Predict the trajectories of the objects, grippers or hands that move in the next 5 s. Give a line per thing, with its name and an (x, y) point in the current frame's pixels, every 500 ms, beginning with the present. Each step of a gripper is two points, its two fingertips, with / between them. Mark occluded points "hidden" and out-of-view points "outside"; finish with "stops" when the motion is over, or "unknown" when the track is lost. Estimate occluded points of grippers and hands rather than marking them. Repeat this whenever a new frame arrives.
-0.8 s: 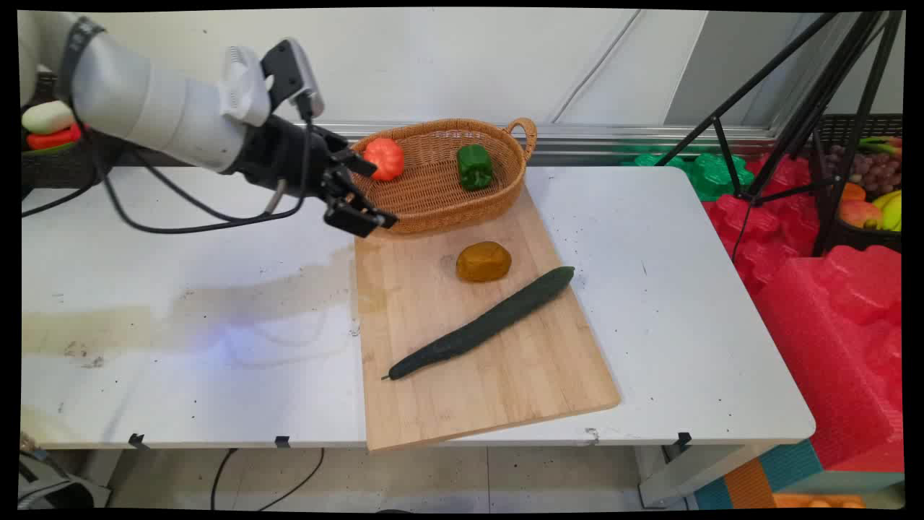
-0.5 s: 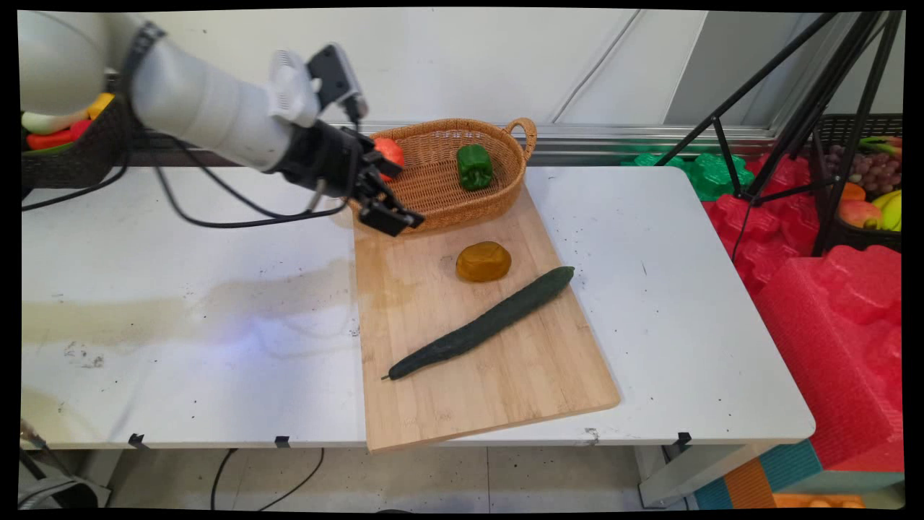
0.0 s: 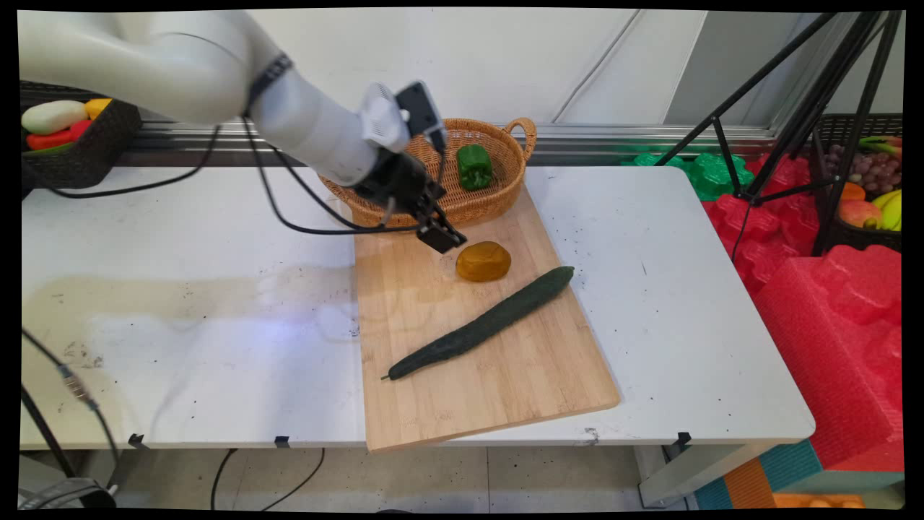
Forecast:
brown potato: (484, 261) (484, 261) (484, 261) (486, 256) (484, 212) (448, 160) (415, 130) (415, 153) (416, 182) (416, 200) (417, 202)
black robot gripper: (462, 241)/(443, 194) (477, 261)/(462, 217) (492, 277)/(480, 239) (496, 266)/(487, 238) (494, 222)/(485, 197) (457, 169)/(447, 146) (425, 139)/(416, 117) (424, 160)/(415, 139) (424, 191)/(417, 168) (427, 211)/(419, 185) (430, 214)/(420, 186)

